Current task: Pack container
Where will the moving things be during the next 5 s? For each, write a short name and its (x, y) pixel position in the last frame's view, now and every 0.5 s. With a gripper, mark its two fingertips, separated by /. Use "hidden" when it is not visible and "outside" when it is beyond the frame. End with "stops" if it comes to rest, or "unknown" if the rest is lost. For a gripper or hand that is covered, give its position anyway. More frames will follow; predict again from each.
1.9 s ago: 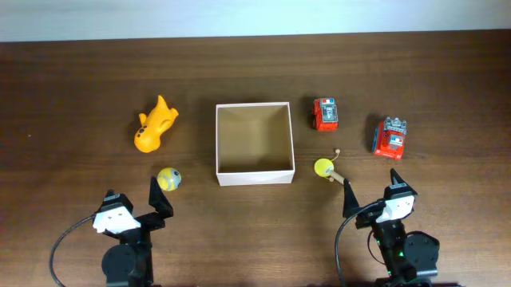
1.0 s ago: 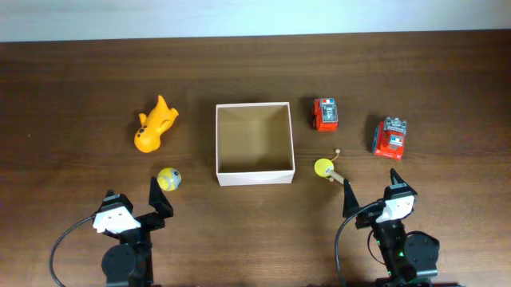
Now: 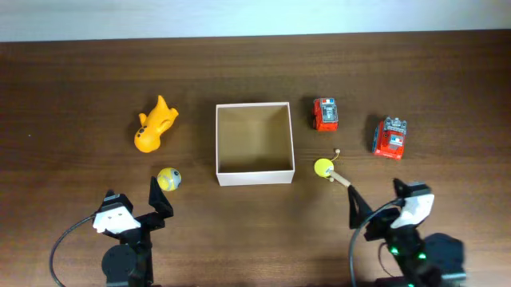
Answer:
robot's right gripper: (351, 186)/(391, 179) (335, 147)/(372, 141) (356, 119)/(399, 122) (389, 95)/(433, 103) (352, 78)/(391, 79) (314, 96)/(347, 91) (311, 111)/(342, 107) (309, 117)/(339, 116) (312, 115)/(338, 114) (312, 120)/(338, 118) (315, 119)/(335, 117)

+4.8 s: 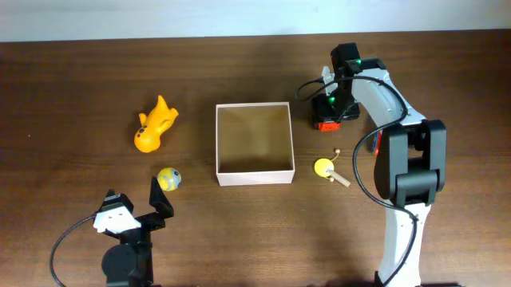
small red toy truck: (327, 114) (328, 109) (330, 104) (328, 97) (317, 86) (281, 93) (229, 110) (239, 123) (237, 129) (236, 132) (235, 136)
robot's right gripper: (314, 120)/(336, 118) (316, 119)/(334, 117) (317, 120)/(334, 119) (319, 99)/(338, 97) (314, 84)/(334, 81) (253, 102)/(275, 99) (216, 115)/(237, 111) (226, 128)/(247, 125) (226, 131)/(246, 129) (224, 128)/(243, 127) (220, 127)/(246, 127)

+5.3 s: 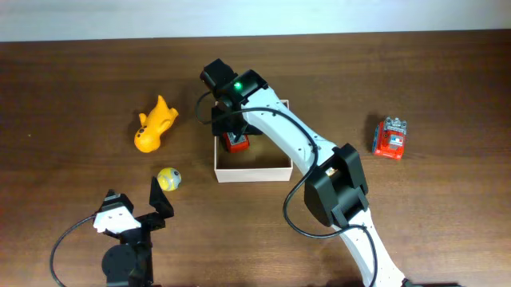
robot's right gripper: (222, 130)/(249, 129) (236, 137)/(257, 136) (241, 139)/(256, 137) (248, 152)/(262, 150) (241, 146)/(255, 144) (237, 143)/(252, 141) (239, 131)/(257, 126) (263, 120)/(279, 116) (250, 120)/(266, 117) (242, 122)/(258, 120) (239, 122)/(255, 119)

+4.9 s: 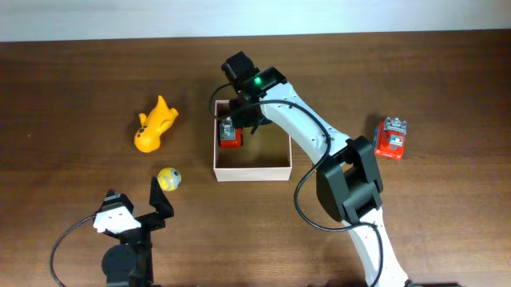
robot's right gripper: (239, 122)/(255, 119) (242, 125)/(259, 122) (250, 118)/(271, 114) (308, 57)/(341, 54) (376, 80)/(409, 81) (380, 111)/(412, 117) (368, 131)/(399, 138) (367, 133)/(397, 140) (366, 140)/(393, 146) stops

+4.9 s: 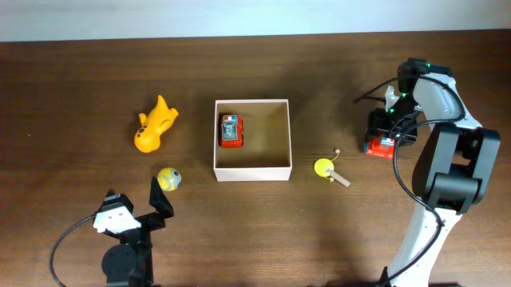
large red toy truck: (382, 138) (384, 137) (391, 115) (350, 85) (299, 92) (259, 107) (264, 119) (269, 127) (270, 123) (271, 126) (271, 129)
robot's right gripper: (367, 140)/(390, 145) (368, 141)/(390, 146) (376, 117)/(399, 122) (335, 83)/(360, 81) (268, 99)/(294, 94) (243, 111)/(269, 109) (250, 124)/(275, 123) (258, 129)/(282, 128) stops

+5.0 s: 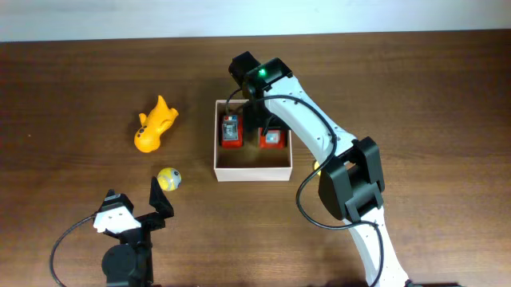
robot's right gripper: (257, 127)/(284, 126) (256, 126)/(284, 125) (239, 114)/(262, 111) (251, 125)/(253, 125) (255, 136)/(255, 136) (249, 130)/(249, 130) (249, 132)/(249, 132) (254, 129)/(254, 129) (260, 128)/(260, 128) (261, 128)/(261, 128) (241, 115)/(255, 111)

